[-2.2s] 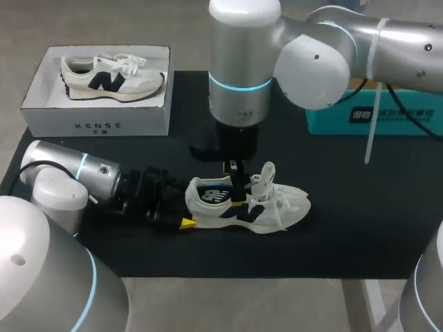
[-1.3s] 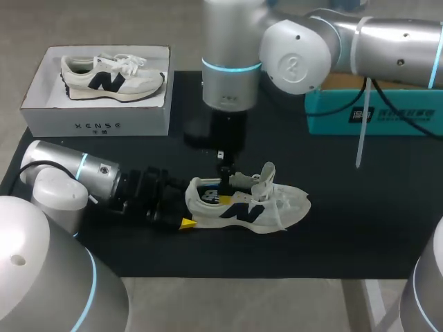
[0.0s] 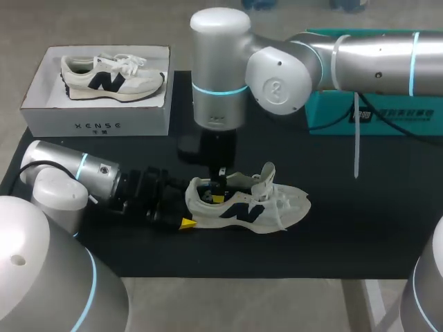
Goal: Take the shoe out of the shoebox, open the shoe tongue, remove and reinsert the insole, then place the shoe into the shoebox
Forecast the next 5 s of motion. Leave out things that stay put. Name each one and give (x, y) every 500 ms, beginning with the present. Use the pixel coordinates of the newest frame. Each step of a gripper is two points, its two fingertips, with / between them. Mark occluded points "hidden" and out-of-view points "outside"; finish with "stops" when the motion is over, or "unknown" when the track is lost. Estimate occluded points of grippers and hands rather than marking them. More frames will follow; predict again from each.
robot's right gripper: (219, 203)/(220, 203) (231, 194)/(231, 194) (237, 188)/(237, 188) (234, 186)/(234, 186) (231, 193)/(232, 185) (231, 196)/(233, 185) (230, 202)/(230, 200) (229, 201)/(230, 200) (230, 196)/(230, 196) (233, 195)/(233, 195) (230, 187)/(230, 186)

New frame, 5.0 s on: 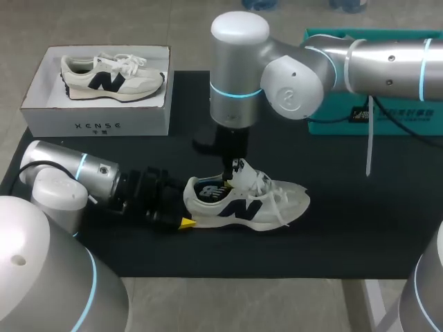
black insole with white logo: (242, 197) (244, 197) (244, 197) (243, 196) (240, 193) (235, 188) (219, 180) (217, 177) stops
robot's right gripper: (230, 187)/(230, 186) (236, 185)/(236, 185) (230, 188)/(231, 179) (224, 182)/(224, 181) (225, 167)/(225, 166) (220, 161)/(220, 160) (204, 151)/(204, 150) (202, 158)/(202, 147) (212, 176)/(215, 157) (212, 177)/(214, 164) (211, 169)/(211, 168)

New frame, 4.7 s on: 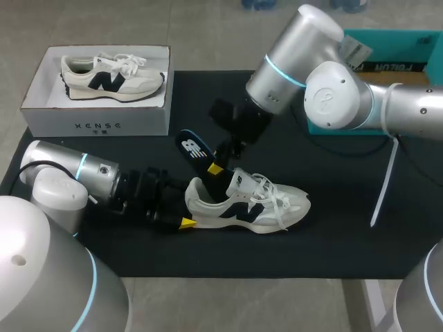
black insole with white logo: (217, 176) (215, 176) (219, 152) (223, 127) (228, 109) (234, 103) (241, 97) (248, 89) (255, 80) (260, 76) (260, 76)
robot's right gripper: (212, 174)/(213, 166) (210, 167)/(210, 166) (204, 129)/(204, 128) (214, 103)/(214, 101) (214, 103)/(214, 101) (232, 96)/(232, 95) (244, 85)/(244, 84) (242, 71)/(242, 70) (253, 53)/(253, 53) (263, 56)/(263, 55) (261, 54)/(261, 54)

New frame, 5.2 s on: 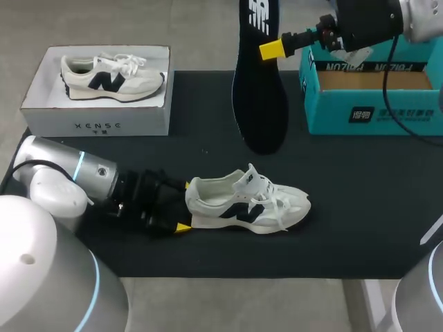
black insole with white logo: (260, 75) (260, 75) (260, 75) (260, 75) (264, 73) (274, 71) (274, 72) (274, 72) (274, 72) (276, 68) (301, 46)
robot's left gripper: (195, 197)/(190, 227) (185, 184)/(178, 215) (187, 183)/(175, 215) (178, 181)/(167, 213) (184, 179)/(174, 211) (189, 175)/(179, 207) (214, 162)/(206, 193) (226, 165)/(221, 193) (227, 185)/(225, 193) (224, 185)/(223, 186) (237, 172)/(237, 173)
robot's right gripper: (261, 54)/(261, 54) (261, 54)/(261, 54) (261, 54)/(261, 54) (261, 54)/(261, 54) (265, 51)/(265, 51) (276, 49)/(276, 49) (276, 50)/(276, 50) (276, 50)/(276, 50) (276, 50)/(276, 50) (277, 47)/(277, 47) (305, 21)/(305, 20)

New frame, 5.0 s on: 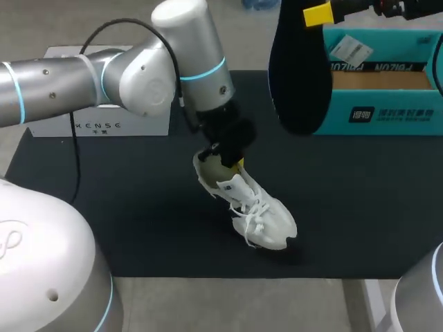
robot's left gripper: (237, 172)/(237, 173) (250, 167)/(249, 167) (261, 178)/(260, 178) (258, 182)/(257, 182) (268, 183)/(255, 182) (281, 146)/(246, 155) (257, 126)/(226, 146) (246, 113)/(224, 145) (245, 99)/(238, 139) (228, 89)/(235, 129) (226, 83)/(228, 122)

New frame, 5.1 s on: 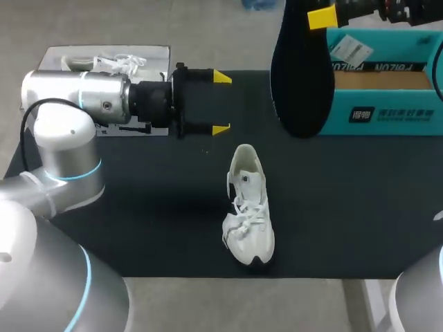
black insole with white logo: (303, 49) (303, 49) (303, 49) (307, 63) (309, 98) (296, 122) (273, 126) (255, 121) (252, 115) (249, 114) (247, 116)
robot's left gripper: (231, 84)/(230, 123) (242, 82)/(235, 122) (242, 83)/(235, 122) (242, 82)/(235, 122) (245, 85)/(241, 123) (243, 86)/(239, 123) (243, 91)/(240, 126) (249, 93)/(244, 127) (245, 107)/(244, 117) (243, 112)/(243, 113) (235, 115)/(235, 116)
robot's right gripper: (309, 23)/(309, 23) (309, 23)/(309, 23) (309, 24)/(309, 23) (313, 25)/(313, 25) (314, 79)/(314, 79) (304, 103)/(304, 104) (278, 104)/(278, 105) (257, 100)/(257, 101) (257, 95)/(257, 96) (253, 97)/(253, 98) (269, 87)/(269, 95)

